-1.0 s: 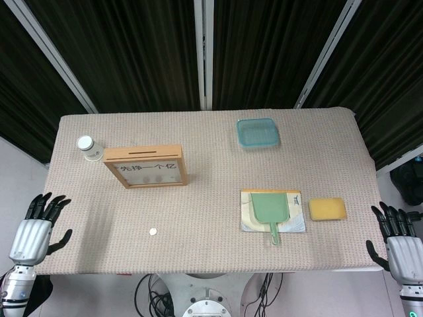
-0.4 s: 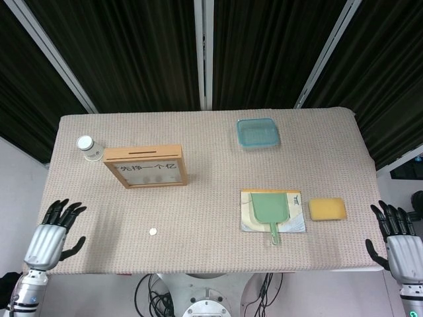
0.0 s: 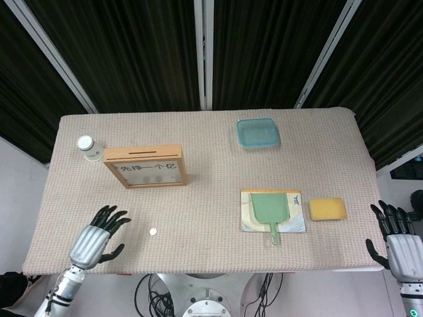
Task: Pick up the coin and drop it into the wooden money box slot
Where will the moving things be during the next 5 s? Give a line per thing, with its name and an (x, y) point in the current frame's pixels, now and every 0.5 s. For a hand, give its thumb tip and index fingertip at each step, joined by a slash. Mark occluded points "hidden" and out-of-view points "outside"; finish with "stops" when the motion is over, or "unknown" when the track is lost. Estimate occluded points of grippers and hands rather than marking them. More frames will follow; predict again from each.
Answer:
left robot hand: (123, 245)/(130, 220) (150, 246)/(159, 228) (149, 242)/(155, 230) (150, 241)/(154, 231) (149, 241)/(153, 232) (150, 239)/(153, 231) (151, 237)/(154, 231) (152, 235)/(155, 231) stops
right robot hand: (368, 240)/(371, 205) (379, 241)/(386, 206) (379, 240)/(387, 205) (379, 240)/(386, 205) (379, 240)/(386, 205) (380, 241)/(386, 206) (380, 241)/(387, 206) (382, 242)/(388, 207) stops

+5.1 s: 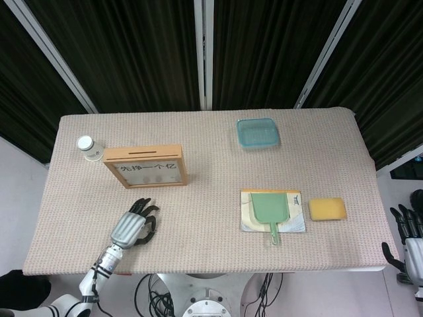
small silver coin: (152, 231) (145, 230) (126, 205) (123, 168) (134, 149) (139, 150) (140, 152) (140, 152) hidden hidden hidden
left robot hand: (153, 232)/(153, 229) (146, 232)/(146, 229) (128, 207)/(128, 203) (124, 169)/(124, 166) (134, 150)/(134, 147) (139, 152)/(138, 148) (140, 153)/(139, 150) (140, 153)/(140, 143) (138, 157)/(141, 133) (116, 186)/(122, 158) (67, 234)/(73, 201)
right robot hand: (384, 243)/(391, 208) (383, 242)/(391, 207) (380, 241)/(387, 206) stops

